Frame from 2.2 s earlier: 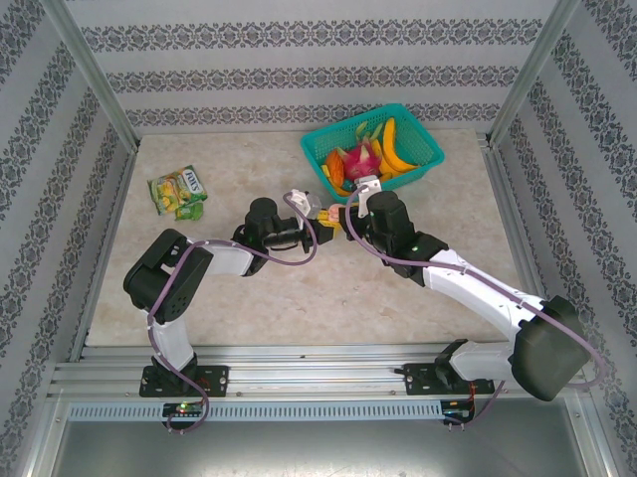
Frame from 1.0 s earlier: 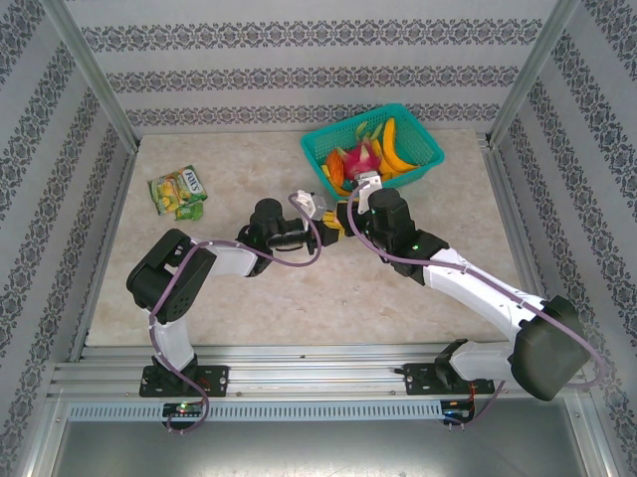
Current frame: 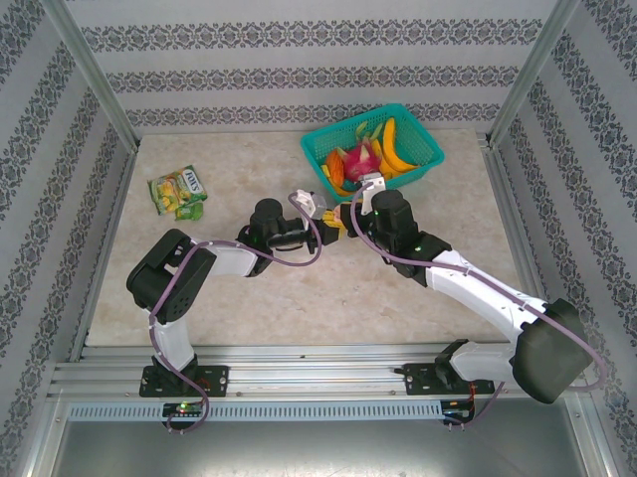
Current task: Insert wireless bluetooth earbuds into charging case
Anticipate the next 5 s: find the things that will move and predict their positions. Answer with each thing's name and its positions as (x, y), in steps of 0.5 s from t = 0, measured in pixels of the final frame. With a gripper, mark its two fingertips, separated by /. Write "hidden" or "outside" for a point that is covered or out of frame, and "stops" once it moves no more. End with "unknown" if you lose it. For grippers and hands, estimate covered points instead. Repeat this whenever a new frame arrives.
robot's right gripper: (345, 204)/(351, 203) (344, 204)/(350, 203) (343, 205)/(349, 204) (340, 207)/(346, 205) (336, 212)/(342, 210) (334, 207)/(349, 204) (332, 199)/(351, 198) (355, 192)/(371, 200) (349, 211)/(360, 220) (341, 211)/(352, 220) (339, 209)/(347, 216)

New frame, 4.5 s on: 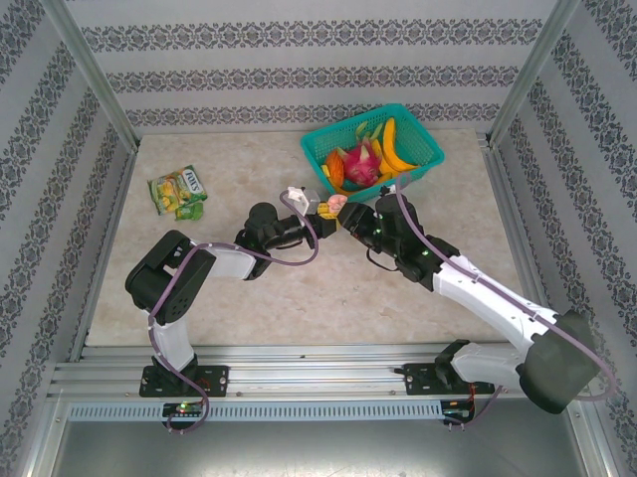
robot's left gripper: (340, 209)/(344, 214) (340, 210)/(343, 215) (340, 210)/(343, 215) (340, 210)/(343, 215) (340, 211)/(343, 216) (339, 212)/(342, 217) (339, 214)/(342, 219) (339, 215)/(342, 220) (339, 216)/(342, 221) (333, 217)/(336, 222) (329, 218)/(331, 224)

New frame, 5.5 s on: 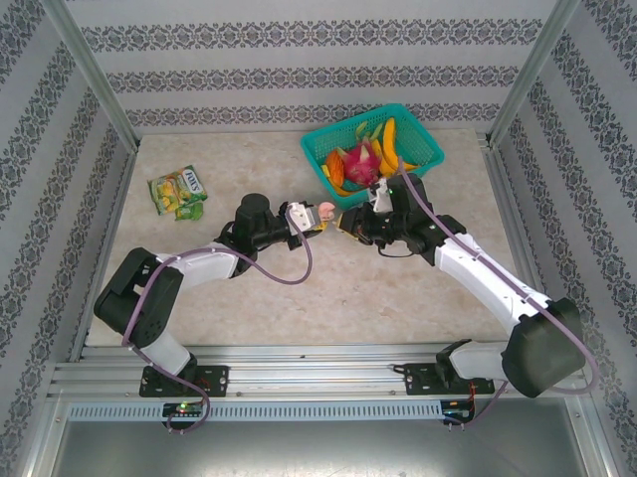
robot's left gripper: (323, 213)/(326, 220) (323, 210)/(326, 217) (324, 212)/(326, 219) (326, 215)/(328, 222) (326, 216)/(328, 223) (325, 216)/(327, 223) (325, 218)/(327, 225) (325, 222)/(326, 229) (326, 222)/(327, 229) (332, 213)/(335, 220) (335, 209)/(338, 214)
robot's right gripper: (338, 225)/(341, 228) (333, 224)/(337, 227) (332, 222)/(335, 224) (332, 221)/(335, 223) (331, 222)/(334, 225) (332, 224)/(334, 226) (331, 225)/(334, 227) (331, 222)/(334, 224) (331, 217)/(336, 221) (337, 192)/(351, 201) (333, 201)/(352, 203)

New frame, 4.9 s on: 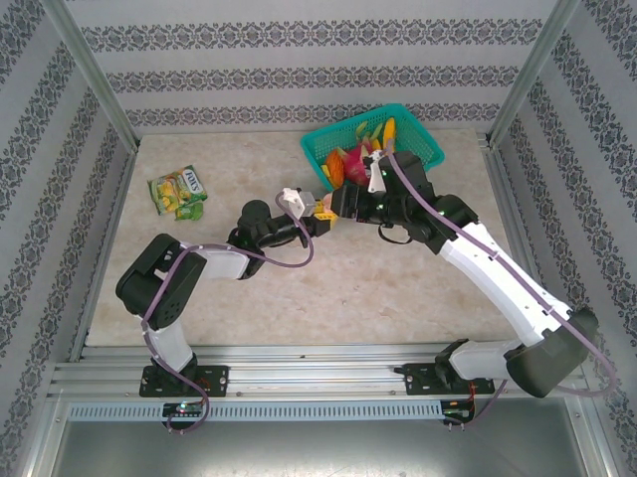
robot's right gripper: (334, 200)/(352, 203) (331, 206)/(351, 208) (317, 210)/(337, 210) (315, 207)/(334, 210) (315, 207)/(335, 212) (315, 207)/(334, 212) (313, 205)/(332, 212) (315, 199)/(331, 206) (334, 167)/(340, 170) (321, 185)/(326, 186) (327, 200)/(333, 202)

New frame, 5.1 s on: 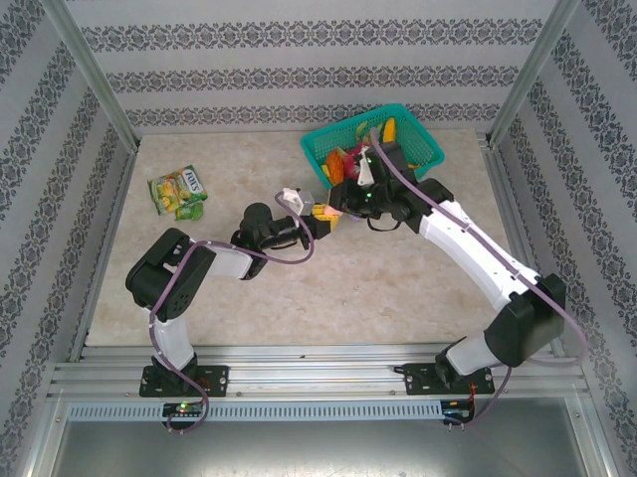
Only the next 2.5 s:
pink earbud charging case: (333, 208) (332, 220) hidden (320, 234) stops
robot's left gripper: (335, 210)/(338, 215) (333, 225)/(337, 225) (320, 245)/(330, 241) (259, 217)/(287, 209) (196, 221)/(232, 226) (189, 225)/(223, 227)
robot's right gripper: (332, 200)/(339, 202) (364, 220)/(372, 224) (374, 214)/(390, 223) (404, 198)/(435, 216) (427, 225)/(462, 234) (421, 225)/(455, 228)

